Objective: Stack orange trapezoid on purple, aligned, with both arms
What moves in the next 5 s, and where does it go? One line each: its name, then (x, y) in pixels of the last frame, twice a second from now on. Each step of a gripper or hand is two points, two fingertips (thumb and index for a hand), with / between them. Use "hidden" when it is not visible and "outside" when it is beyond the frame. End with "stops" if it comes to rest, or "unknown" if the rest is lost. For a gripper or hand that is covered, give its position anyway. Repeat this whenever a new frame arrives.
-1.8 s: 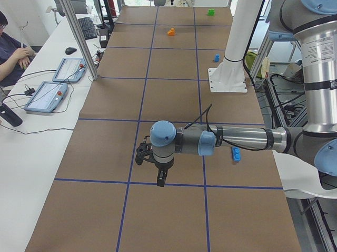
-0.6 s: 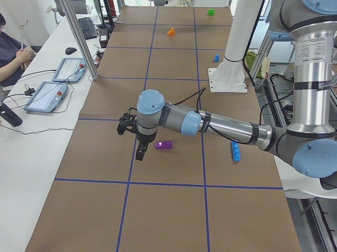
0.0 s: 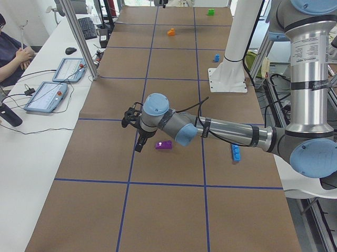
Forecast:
purple trapezoid block: (164, 145) (164, 145) (164, 145) (164, 145) (164, 145) (162, 141) (161, 135) (164, 111) (168, 86) (170, 77) (171, 76)
robot's left gripper: (138, 149)/(146, 134) (152, 148)/(155, 133) (164, 149)/(165, 136) (166, 151)/(166, 141) (166, 148)/(167, 141) (166, 147)/(167, 142) (164, 140)/(164, 135) (157, 111)/(158, 107) (168, 85)/(168, 81) (172, 76)/(172, 73) (172, 78)/(172, 75)

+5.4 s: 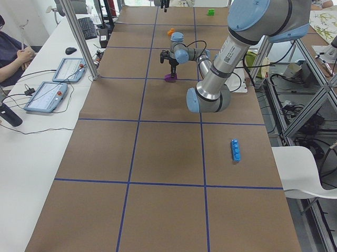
robot's left gripper: (172, 79)/(172, 76) (172, 79)/(172, 76) (172, 79)/(173, 76) (172, 79)/(173, 76) (171, 79)/(173, 71) (168, 77)/(171, 69) (160, 91)/(167, 82) (149, 106)/(160, 97) stops
robot's right gripper: (164, 13)/(161, 10) (164, 13)/(161, 10) (164, 13)/(161, 10) (164, 13)/(161, 10) (164, 13)/(161, 10) (164, 14)/(162, 11) (167, 22)/(165, 18) (170, 27)/(169, 22) (171, 30)/(170, 26) (172, 33)/(171, 30) (172, 34)/(171, 32)

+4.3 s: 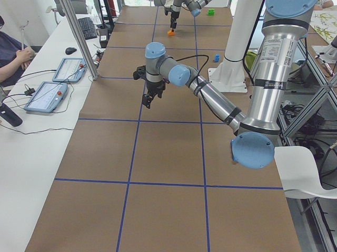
orange trapezoid block: (171, 32) (170, 32) (170, 32) (167, 32) (165, 36) (168, 47) (171, 59) (173, 67) (172, 70) (172, 72) (172, 73)
robot's left gripper: (149, 108)/(159, 98) (149, 108)/(159, 99) (149, 109)/(159, 99) (148, 122)/(157, 110) (141, 142)/(152, 129) (143, 151)/(153, 136) (146, 153)/(156, 138) stops
robot's right gripper: (172, 32)/(170, 28) (172, 34)/(171, 31) (172, 34)/(171, 32) (169, 33)/(168, 31) (165, 36)/(165, 34) (171, 51)/(172, 49) (175, 65)/(175, 62) (175, 70)/(176, 67) (174, 72)/(175, 69) (174, 73)/(175, 70) (175, 75)/(176, 72)

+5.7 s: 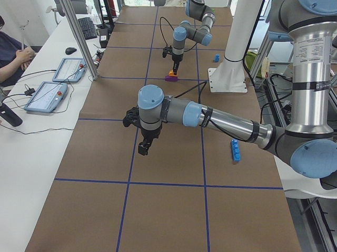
robot's left gripper: (146, 153)/(156, 138) (145, 153)/(156, 138) (146, 153)/(156, 138) (146, 154)/(156, 138) (146, 155)/(156, 140) (152, 166)/(161, 150) (154, 180)/(161, 162) (156, 183)/(162, 164) stops
robot's right gripper: (175, 75)/(176, 72) (175, 76)/(176, 73) (175, 77)/(175, 74) (175, 78)/(176, 72) (173, 74)/(174, 67) (162, 49)/(163, 43) (158, 23)/(157, 18) (166, 8)/(164, 3) (175, 4)/outside stops

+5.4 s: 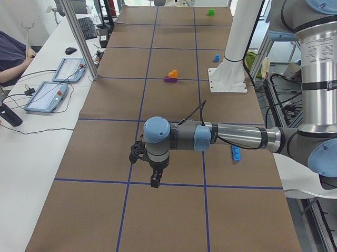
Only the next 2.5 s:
human hand on the left: (30, 56)/(34, 58) (27, 56)/(32, 59) (25, 57)/(30, 61) (24, 55)/(29, 59) (23, 53)/(28, 57) (23, 52)/(27, 56)
human hand on the right: outside outside (17, 51)/(23, 56) (17, 43)/(20, 45) (18, 33)/(16, 30) (18, 26)/(14, 20)

